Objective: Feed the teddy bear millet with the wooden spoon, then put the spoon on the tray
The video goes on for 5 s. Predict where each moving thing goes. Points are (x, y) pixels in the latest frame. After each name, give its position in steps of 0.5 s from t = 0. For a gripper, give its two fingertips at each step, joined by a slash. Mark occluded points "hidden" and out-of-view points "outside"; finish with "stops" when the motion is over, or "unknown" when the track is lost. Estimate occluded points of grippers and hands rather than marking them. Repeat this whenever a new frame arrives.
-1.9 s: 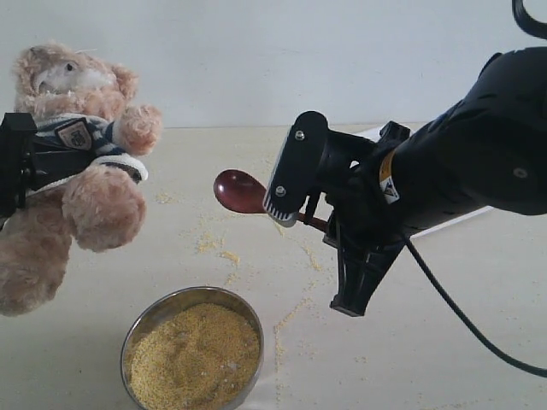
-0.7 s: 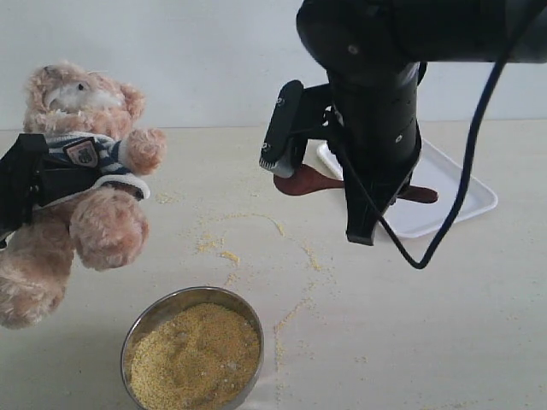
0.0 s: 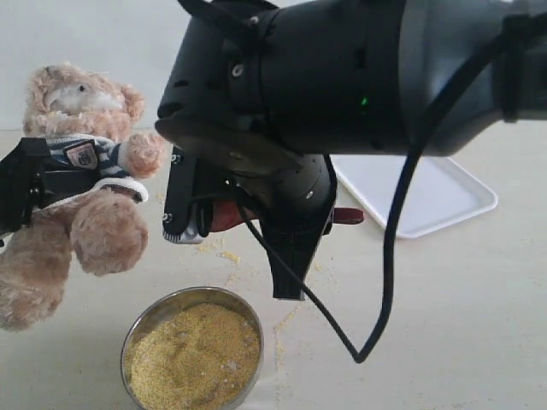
teddy bear in striped shirt: (77, 195) (77, 195) (77, 195) (70, 195) (66, 195) (67, 194) (68, 193) (68, 192) (68, 193) (68, 194) (74, 235)
dark red wooden spoon: (272, 215) (198, 256) (198, 290) (200, 303) (208, 308) (219, 316) (230, 325) (232, 341) (231, 327) (229, 313) (230, 267)
robot's left gripper: (91, 203)/(108, 180) (91, 202)/(108, 180) (91, 203)/(108, 181) (75, 205)/(94, 183) (77, 203)/(94, 180) (79, 201)/(96, 179) (79, 201)/(96, 179) (79, 201)/(96, 179) (79, 201)/(96, 179) (80, 203)/(97, 181) (85, 264)/(106, 245)
robot's right gripper: (312, 227)/(312, 210) (259, 239)/(256, 221) (257, 288)/(252, 271) (257, 287)/(251, 270) (275, 284)/(269, 268) (277, 299)/(271, 283) (279, 317)/(272, 301) (274, 345)/(270, 327) (270, 322)/(266, 305) (275, 324)/(274, 305) (274, 282)/(276, 263)

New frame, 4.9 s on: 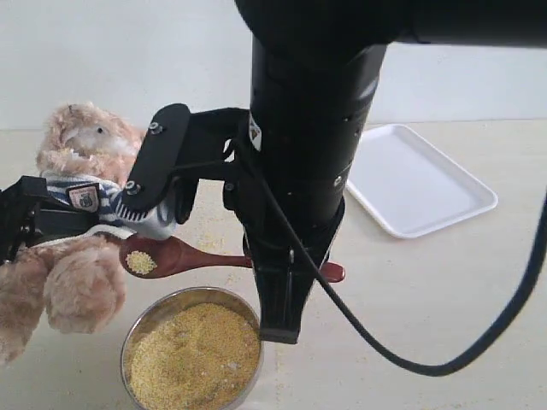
teddy bear in striped shirt: (72, 229) (82, 259) (88, 261) (87, 249) (87, 252) (88, 255) stops
dark red wooden spoon: (222, 262) (261, 285) (318, 258) (309, 178) (239, 134) (179, 159) (156, 176) (156, 171) (157, 155) (157, 140) (164, 130)
robot's left gripper: (85, 243)/(104, 224) (86, 296)/(106, 277) (95, 294)/(112, 273) (101, 264)/(116, 245) (98, 278)/(115, 258) stops
robot's right gripper: (275, 283)/(277, 265) (321, 333)/(321, 313) (372, 269)/(372, 252) (368, 222)/(371, 207) (257, 147)/(266, 135) (212, 199)/(221, 187) (184, 206)/(193, 194) (201, 192)/(206, 178) (200, 170)/(203, 155) (194, 150)/(195, 133) (206, 138)/(207, 122)

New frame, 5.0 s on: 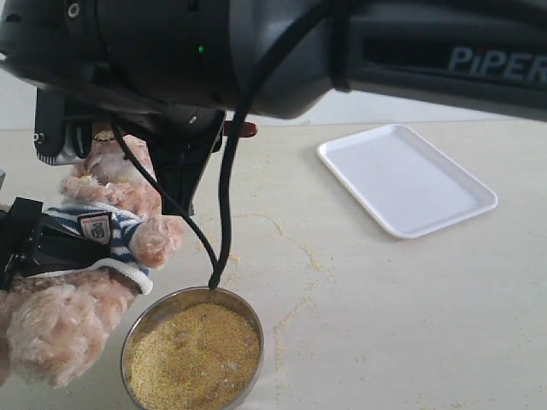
teddy bear in striped shirt: (88, 256) (88, 256) (88, 256) (88, 254) (89, 249) (89, 242) (88, 230) (88, 218) (88, 211) stops
dark red wooden spoon: (164, 130) (159, 113) (164, 145) (160, 142) (200, 120) (306, 68) (397, 104) (441, 155) (448, 140) (432, 137) (415, 141)
robot's left gripper: (98, 278)/(115, 258) (98, 278)/(115, 258) (98, 278)/(115, 258) (98, 276)/(115, 255) (98, 276)/(115, 255) (102, 263)/(117, 240) (102, 261)/(117, 240) (109, 237)/(121, 213) (111, 231)/(121, 206) stops
robot's right gripper: (206, 138)/(207, 122) (197, 125)/(198, 108) (216, 156)/(217, 140) (201, 166)/(205, 150) (208, 130)/(217, 115) (322, 83)/(336, 75) (432, 87)/(445, 83) (441, 171)/(452, 164) (466, 169)/(479, 166) (436, 168)/(447, 165) (416, 171)/(426, 168)

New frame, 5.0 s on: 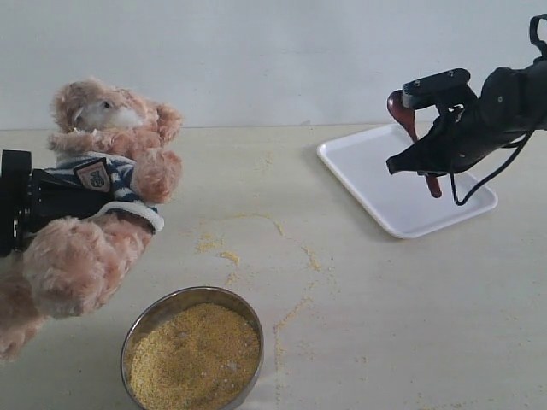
teddy bear in striped shirt: (88, 208) (87, 206) (87, 203) (86, 201) (86, 201) (86, 201) (86, 204) (85, 211) (84, 220) stops
dark red wooden spoon: (415, 141) (409, 154) (404, 167) (399, 178) stops
robot's left gripper: (111, 230)/(121, 204) (112, 227)/(122, 200) (113, 222)/(121, 195) (113, 222)/(121, 196) (113, 222)/(121, 196) (113, 222)/(121, 196) (112, 221)/(121, 197) (101, 230)/(116, 211) (105, 237)/(119, 217) stops
robot's right gripper: (416, 171)/(426, 168) (402, 191)/(412, 190) (400, 200)/(418, 199) (415, 137)/(435, 136) (474, 93)/(475, 93) outside outside outside outside outside outside

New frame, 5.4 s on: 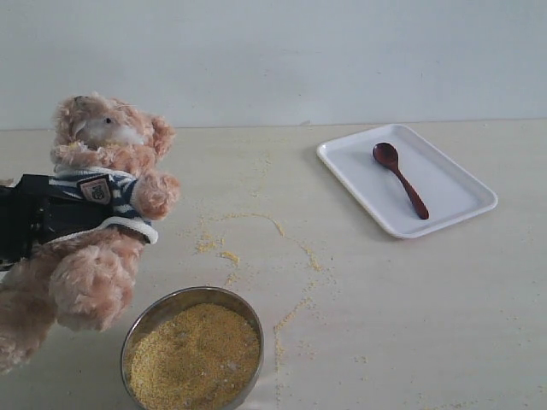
teddy bear in striped shirt: (84, 225) (81, 231) (82, 231) (94, 249) (114, 237) stops
robot's left gripper: (105, 235)/(119, 216) (91, 239)/(110, 223) (90, 234)/(110, 222) (102, 261)/(124, 245) (89, 247)/(118, 213) outside/(8, 171) outside outside outside outside outside

